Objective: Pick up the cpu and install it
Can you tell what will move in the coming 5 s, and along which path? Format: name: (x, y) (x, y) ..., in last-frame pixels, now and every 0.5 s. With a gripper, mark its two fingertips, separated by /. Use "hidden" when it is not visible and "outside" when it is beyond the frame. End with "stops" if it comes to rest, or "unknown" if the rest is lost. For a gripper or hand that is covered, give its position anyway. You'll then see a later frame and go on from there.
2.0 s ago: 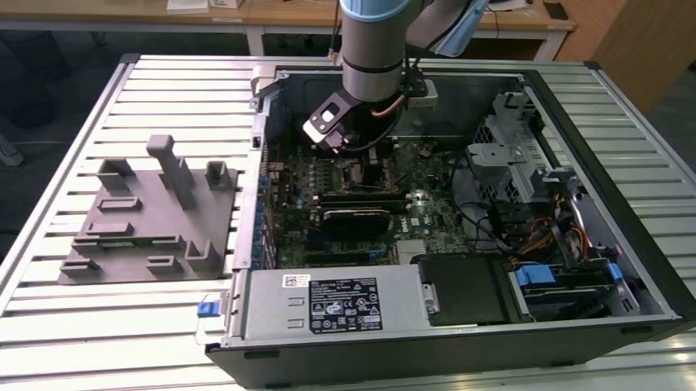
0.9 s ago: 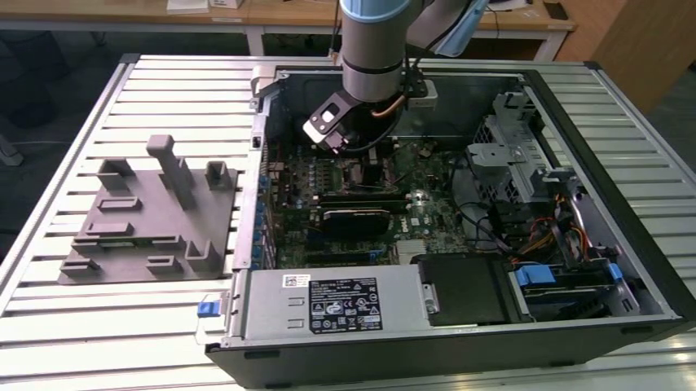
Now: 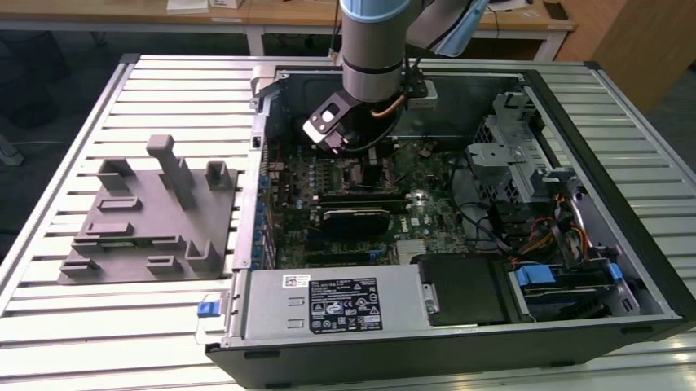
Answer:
gripper: (367, 186)/(365, 167) (368, 186)/(366, 167) (368, 186)/(366, 167) (368, 188)/(366, 165) (368, 187)/(366, 164) (369, 184)/(366, 161) (369, 182)/(366, 159) (369, 182)/(366, 159) (368, 178)/(367, 164) (368, 174)/(367, 169) (368, 171)/(368, 171)

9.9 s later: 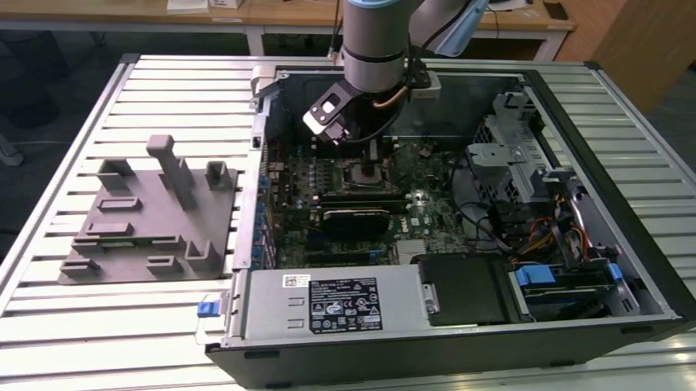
gripper: (368, 172)/(368, 171) (368, 167)/(368, 166) (369, 160)/(369, 160) (370, 154)/(370, 153) (371, 148)/(371, 148) stops

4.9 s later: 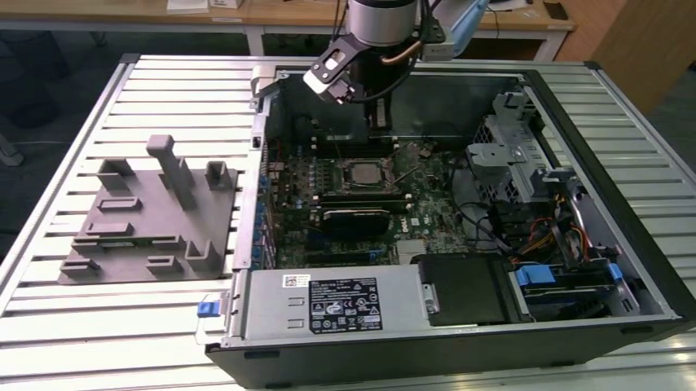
gripper: (374, 145)/(374, 145) (380, 145)/(380, 145) (388, 145)/(388, 145) (396, 145)/(396, 145) (408, 145)/(408, 145) (421, 145)/(421, 144) (429, 145)/(429, 145) (430, 149)/(430, 149) (429, 153)/(429, 153) stops

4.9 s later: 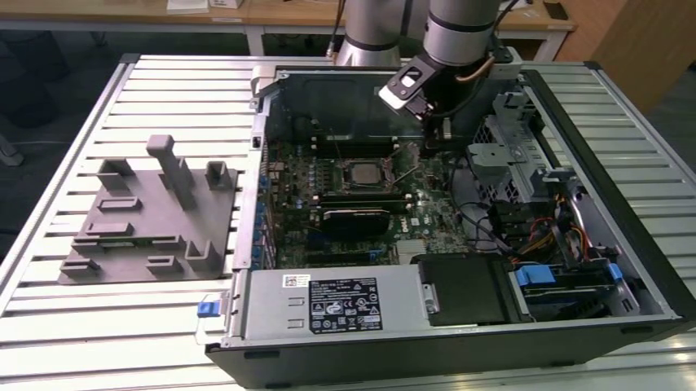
metal CPU socket load plate: (405, 164) (402, 162) (398, 160) (393, 159) (389, 159) (380, 164) (368, 174) stops
gripper: (427, 155)/(427, 155) (421, 155)/(421, 155) (413, 155)/(413, 155) (406, 155)/(406, 155) (400, 155)/(400, 155) (399, 155)/(399, 155) (399, 156)/(399, 155) (397, 156)/(396, 156) (391, 157)/(391, 157) (386, 160)/(386, 159) (381, 162)/(381, 162)

